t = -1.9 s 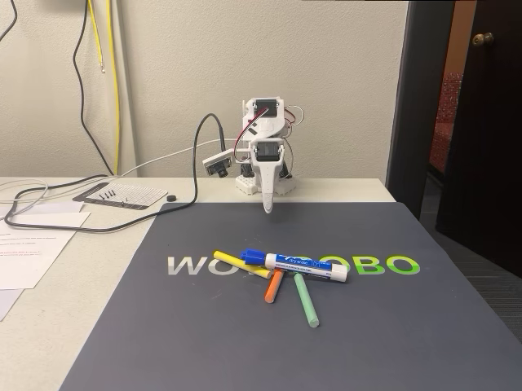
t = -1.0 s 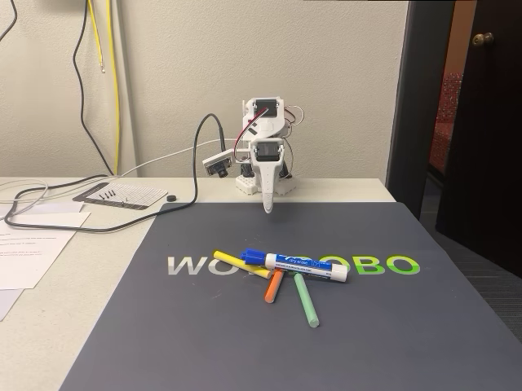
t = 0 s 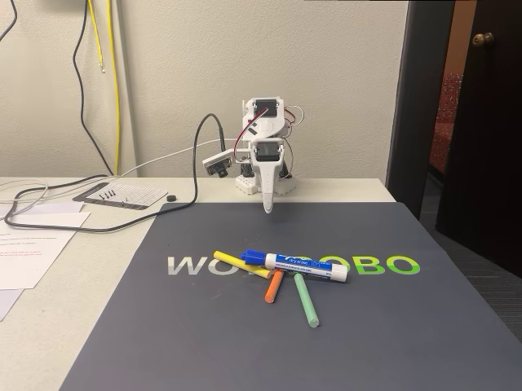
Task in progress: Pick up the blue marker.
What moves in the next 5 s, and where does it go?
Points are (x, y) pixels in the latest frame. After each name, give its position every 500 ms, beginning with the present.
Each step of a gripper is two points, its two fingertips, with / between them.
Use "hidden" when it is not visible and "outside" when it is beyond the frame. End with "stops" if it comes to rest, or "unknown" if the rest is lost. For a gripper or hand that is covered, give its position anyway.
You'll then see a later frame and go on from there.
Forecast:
gripper: (268, 212)/(268, 212) (268, 212)/(268, 212) (268, 211)/(268, 211) (271, 189)/(271, 189) (275, 160)/(275, 160) (283, 162)/(283, 162) (289, 191)/(290, 191) (290, 222)/(292, 228) (291, 240)/(294, 248) (289, 257)/(292, 267) (287, 262)/(290, 273)

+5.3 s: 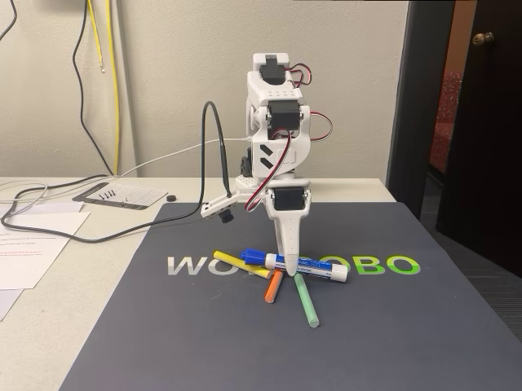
blue dry-erase marker: (294, 266) (294, 262) (294, 258) (296, 214) (302, 151) (294, 102) (289, 122) (282, 156) (278, 173) (278, 184) (278, 190)
gripper: (287, 264)/(290, 275) (287, 265)/(288, 268) (287, 260)/(288, 263) (286, 223)/(286, 226) (294, 157)/(294, 156) (284, 112)/(284, 109) (281, 128)/(280, 126) (277, 165)/(276, 162) (268, 183)/(267, 179) (269, 191)/(268, 187) (272, 198)/(271, 194)

